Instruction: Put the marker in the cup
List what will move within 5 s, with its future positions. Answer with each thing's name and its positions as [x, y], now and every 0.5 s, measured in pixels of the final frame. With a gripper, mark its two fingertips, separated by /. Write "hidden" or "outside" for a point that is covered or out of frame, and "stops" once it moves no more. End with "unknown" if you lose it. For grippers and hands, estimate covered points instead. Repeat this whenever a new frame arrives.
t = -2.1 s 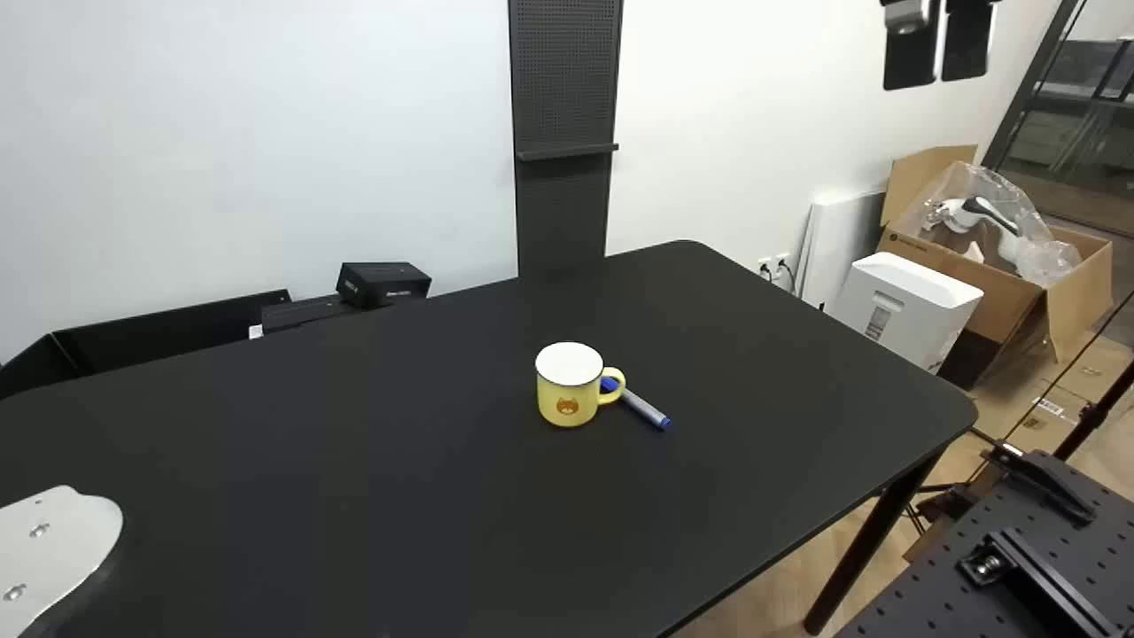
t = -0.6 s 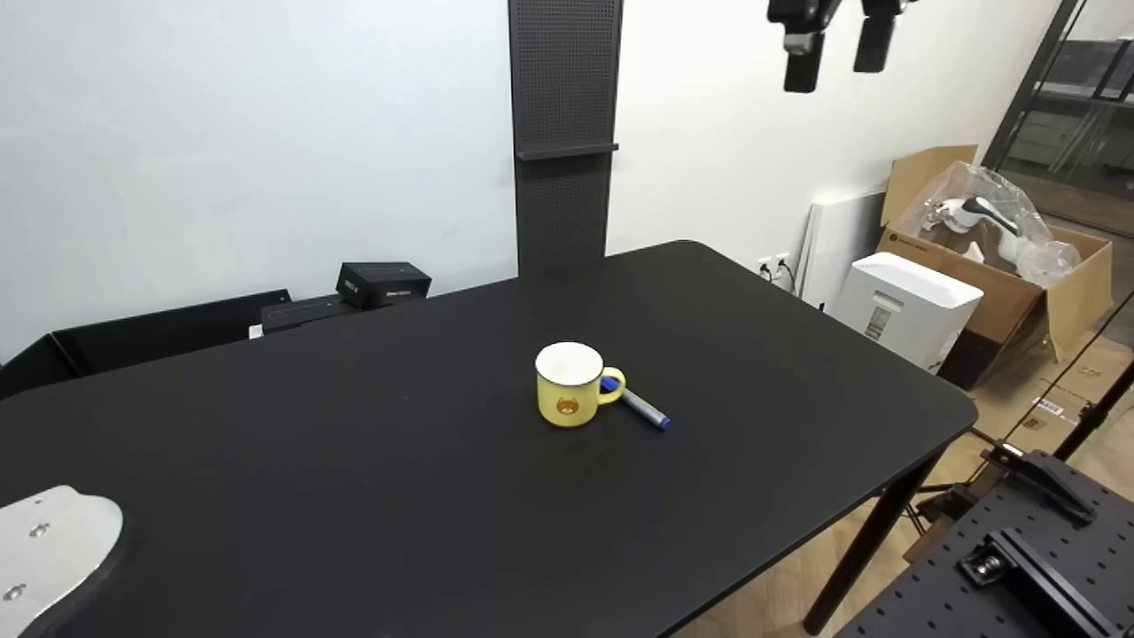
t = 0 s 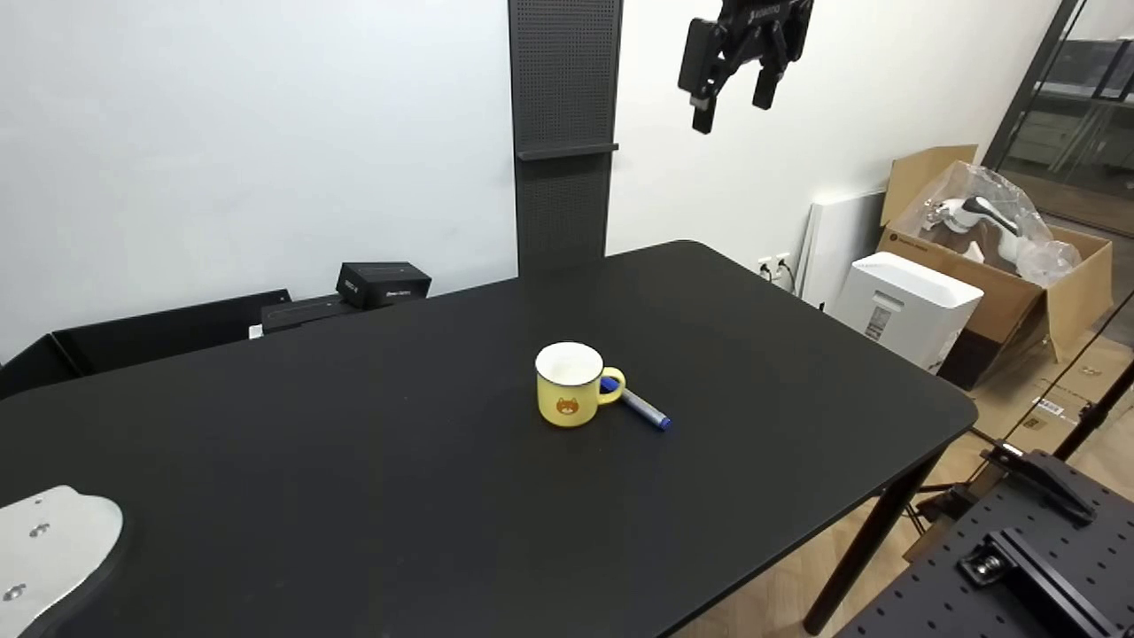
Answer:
gripper: [758, 105]/[703, 127] [742, 135]/[690, 157] [718, 186]/[669, 211] [719, 278]/[674, 305] [718, 292]/[676, 322] [689, 263]/[649, 296] [696, 317]/[654, 344] [705, 334]/[664, 361] [698, 341]/[661, 371] [683, 363]/[649, 394] [659, 375]/[630, 404]

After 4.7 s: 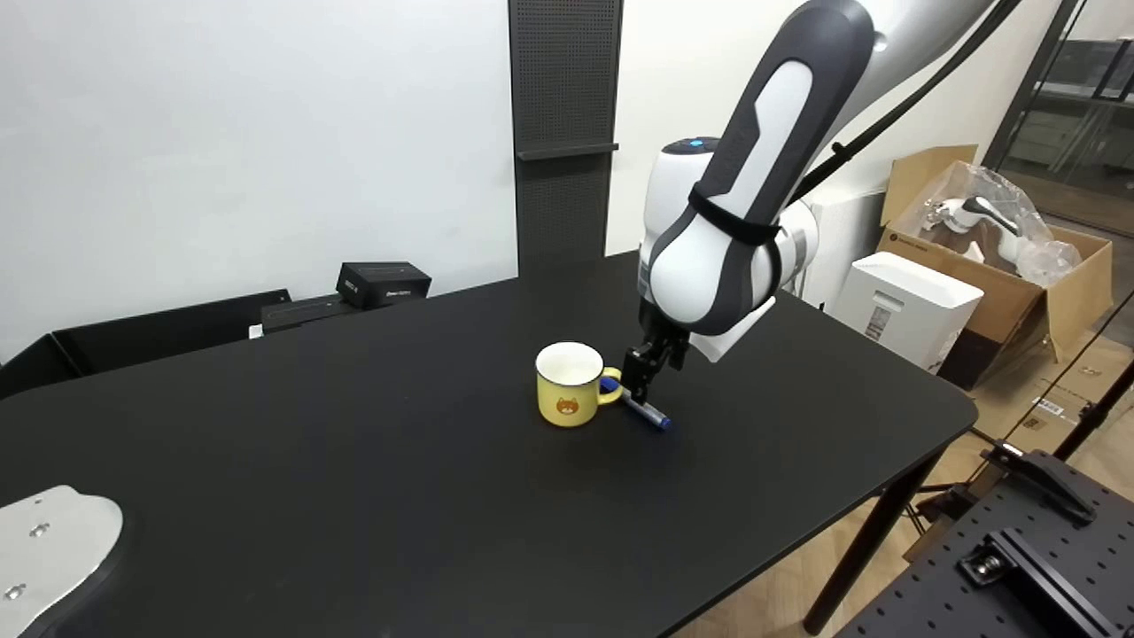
marker with blue cap: [636, 402] [634, 401] [637, 387] [640, 373] [660, 338] [665, 319] [661, 307] [654, 309] [651, 310] [635, 315] [616, 327]
gripper: [674, 367]/[640, 398] [654, 382]/[631, 405] [645, 394]/[638, 401] [644, 373]/[636, 380] [664, 332]/[656, 339] [680, 322]/[670, 328] [662, 309]/[650, 314] [657, 313]/[646, 317] [658, 317]/[646, 320] [641, 320]/[629, 323] [620, 334]/[608, 337]

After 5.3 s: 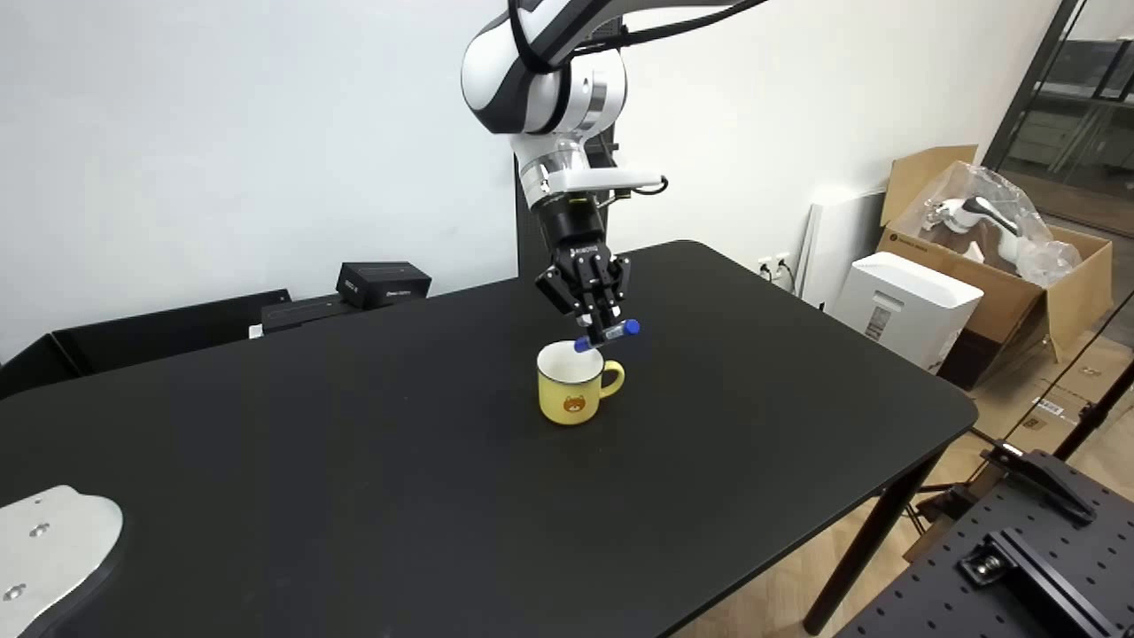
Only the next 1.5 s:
marker with blue cap: [608, 335] [599, 340] [593, 346] [584, 363]
gripper: [613, 341]/[600, 345] [605, 346]/[593, 350] [600, 352]/[588, 356] [605, 348]/[574, 358]

